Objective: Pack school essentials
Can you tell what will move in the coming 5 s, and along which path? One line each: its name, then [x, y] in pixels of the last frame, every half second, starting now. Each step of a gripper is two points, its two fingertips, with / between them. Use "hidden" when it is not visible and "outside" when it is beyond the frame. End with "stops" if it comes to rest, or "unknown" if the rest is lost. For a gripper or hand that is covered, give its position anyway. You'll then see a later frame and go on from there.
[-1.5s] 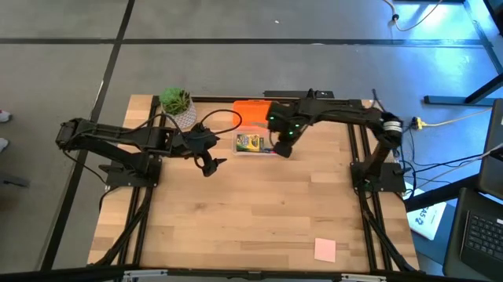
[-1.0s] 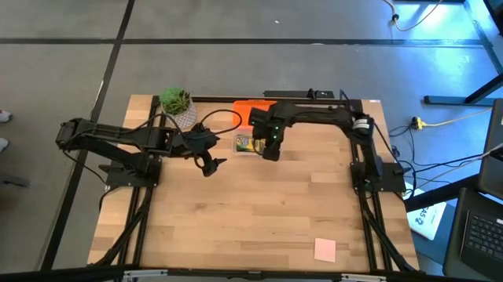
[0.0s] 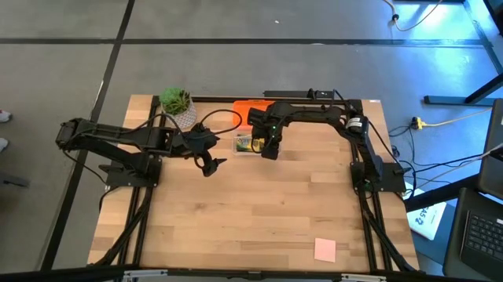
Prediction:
clear pencil box with orange lid: [256, 128] [256, 128] [256, 128] [256, 128] [256, 128] [256, 128] [256, 128] [256, 128] [256, 128] [257, 130] [260, 140]
yellow and green crayon box: [248, 143] [248, 143] [248, 143] [248, 143] [248, 143] [248, 143] [248, 143] [248, 143] [248, 143] [248, 145] [249, 156]
robot's right gripper: [271, 149]/[271, 147] [271, 149]/[272, 148] [271, 149]/[273, 144] [260, 140]/[261, 135] [258, 152]/[258, 147] [263, 156]/[263, 151] [261, 157]/[260, 152] [260, 158]/[259, 153] [263, 158]/[263, 153] [263, 162]/[262, 158] [264, 173]/[263, 168]

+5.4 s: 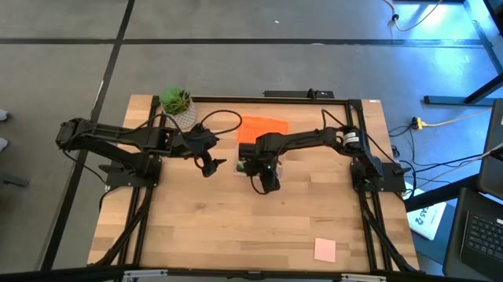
robot's left gripper: [220, 141]/[226, 160] [220, 148]/[225, 168] [222, 163]/[220, 185] stops
robot's right gripper: [265, 182]/[263, 177] [269, 176]/[269, 171] [287, 204]/[286, 197] [295, 220]/[294, 213] [304, 225]/[302, 217] [305, 242]/[304, 235] [312, 242]/[310, 230] [314, 253]/[311, 227] [318, 266]/[319, 240] [318, 264]/[320, 239] [324, 266]/[326, 241]

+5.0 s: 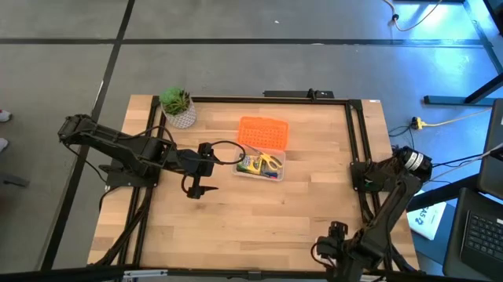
robot's right gripper: [324, 266]/[326, 241] [324, 260]/[326, 238] [323, 260]/[324, 238] [321, 264]/[322, 241] [319, 265]/[319, 242] [320, 265]/[319, 243] [323, 258]/[321, 235] [323, 249]/[322, 227] [322, 259]/[322, 236] [323, 261]/[322, 239] [323, 264]/[322, 240]

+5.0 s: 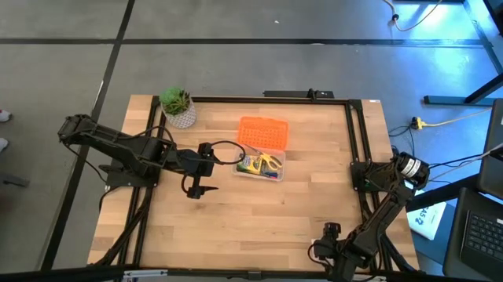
pink sticky note pad: [321, 250] [321, 250] [321, 250] [321, 250] [321, 250] [321, 251] hidden hidden [266, 168] [268, 164] [268, 164]
robot's left gripper: [223, 165]/[218, 188] [223, 165]/[218, 188] [223, 165]/[218, 188] [223, 165]/[218, 188] [223, 165]/[218, 188] [223, 165]/[218, 188] [223, 165]/[218, 188] [223, 165]/[218, 188] [223, 151]/[222, 174] [221, 141]/[224, 162] [221, 141]/[224, 162]
robot's right gripper: [323, 264]/[322, 240] [323, 261]/[322, 238] [322, 261]/[321, 238] [320, 260]/[319, 237] [319, 260]/[318, 238] [320, 260]/[319, 241] [304, 252]/[309, 233] [278, 223]/[284, 205] [264, 180]/[270, 164] [267, 175]/[270, 158] [266, 175]/[269, 158]

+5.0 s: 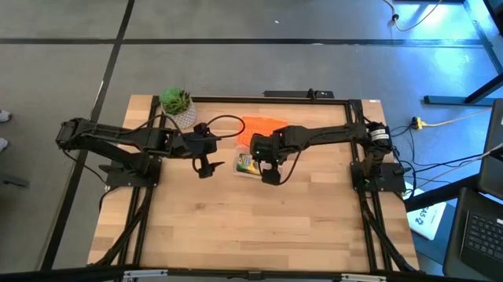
robot's right gripper: [266, 175]/[269, 158] [266, 177]/[267, 160] [267, 177]/[268, 161] [268, 176]/[269, 159] [266, 176]/[268, 157] [262, 173]/[263, 154] [259, 154]/[261, 135] [256, 155]/[255, 139] [253, 155]/[254, 140] [252, 155]/[254, 140] [252, 160]/[252, 145]

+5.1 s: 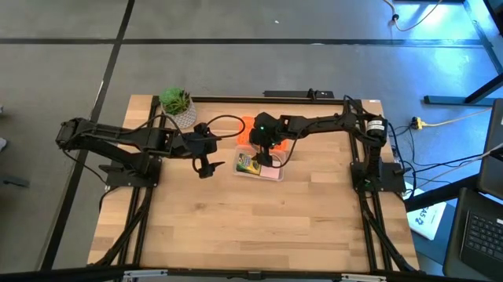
robot's left gripper: [221, 141]/[225, 162] [221, 140]/[225, 162] [221, 141]/[225, 162] [221, 141]/[225, 162] [221, 140]/[225, 162] [216, 128]/[226, 145] [216, 128]/[229, 140] [217, 133]/[232, 142] [215, 134]/[230, 142] [218, 137]/[230, 147] [227, 147]/[237, 160]
robot's right gripper: [252, 159]/[252, 144] [251, 158]/[252, 143] [251, 164]/[250, 149] [254, 151]/[255, 135] [266, 142]/[270, 129] [274, 133]/[276, 128] [282, 130]/[283, 127] [295, 122]/[295, 121] [292, 127]/[292, 127] [290, 121]/[290, 121] [290, 126]/[291, 126]

